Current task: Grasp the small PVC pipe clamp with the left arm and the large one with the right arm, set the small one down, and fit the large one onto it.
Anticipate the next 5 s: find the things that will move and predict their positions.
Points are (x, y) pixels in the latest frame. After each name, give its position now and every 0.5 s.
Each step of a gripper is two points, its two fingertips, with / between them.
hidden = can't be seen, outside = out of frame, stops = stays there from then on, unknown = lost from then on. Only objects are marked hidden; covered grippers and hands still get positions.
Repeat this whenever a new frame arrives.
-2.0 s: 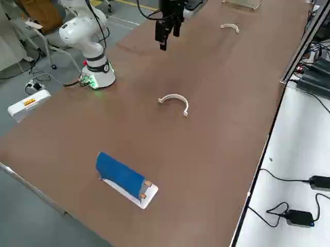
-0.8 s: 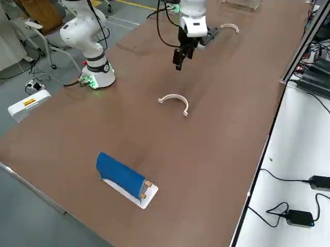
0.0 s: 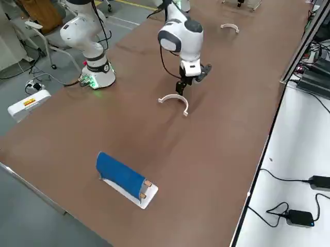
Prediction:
large white pipe clamp: (174, 104) (174, 104) (174, 104) (173, 105) (173, 105) (173, 104) (173, 102) (175, 98) (179, 90) (184, 81) (188, 70)
small white pipe clamp: (230, 28) (230, 28) (230, 28) (230, 28) (230, 28) (228, 30) (223, 34) (217, 39) (211, 49) (205, 59) (203, 63)
robot's left gripper: (239, 5)/(242, 1) (236, 19)/(239, 15) (234, 23)/(237, 20) (232, 26)/(235, 23) (233, 25)/(234, 24) (237, 21)/(238, 20) (232, 23)/(233, 22) (218, 37)/(219, 35) (204, 49)/(206, 48) (204, 59)/(205, 57) (205, 59)/(207, 56)
robot's right gripper: (181, 94)/(189, 84) (179, 99)/(187, 90) (178, 103)/(184, 96) (179, 102)/(183, 98) (180, 100)/(182, 99) (181, 100)/(182, 99) (180, 100)/(181, 99) (183, 92)/(183, 91) (188, 81)/(189, 80) (192, 74)/(193, 73) (195, 68)/(196, 67)

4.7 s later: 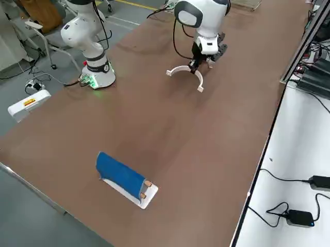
large white pipe clamp: (186, 78) (190, 65) (195, 53) (200, 44) (205, 44) (206, 50) (206, 56) (205, 57) (204, 59) stops
robot's left gripper: (205, 59)/(206, 57) (204, 59)/(208, 54) (214, 42)/(217, 36) (232, 18)/(234, 11) outside outside outside outside stops
robot's right gripper: (193, 72)/(194, 71) (197, 63)/(198, 62) (202, 51)/(203, 50) (209, 34)/(210, 33) (213, 37)/(214, 37) (211, 47)/(212, 46) (211, 52)/(211, 51) (208, 54)/(209, 54) stops

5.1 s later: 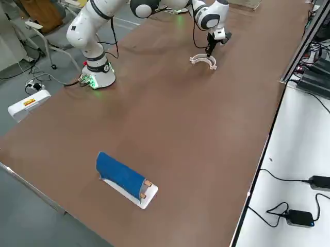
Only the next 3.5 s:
robot's right gripper: (209, 56)/(209, 55) (209, 57)/(211, 55) (209, 55)/(211, 52) (214, 49)/(219, 44) (214, 44)/(222, 36) (200, 49)/(210, 39) (175, 52)/(186, 39) (173, 51)/(184, 39)

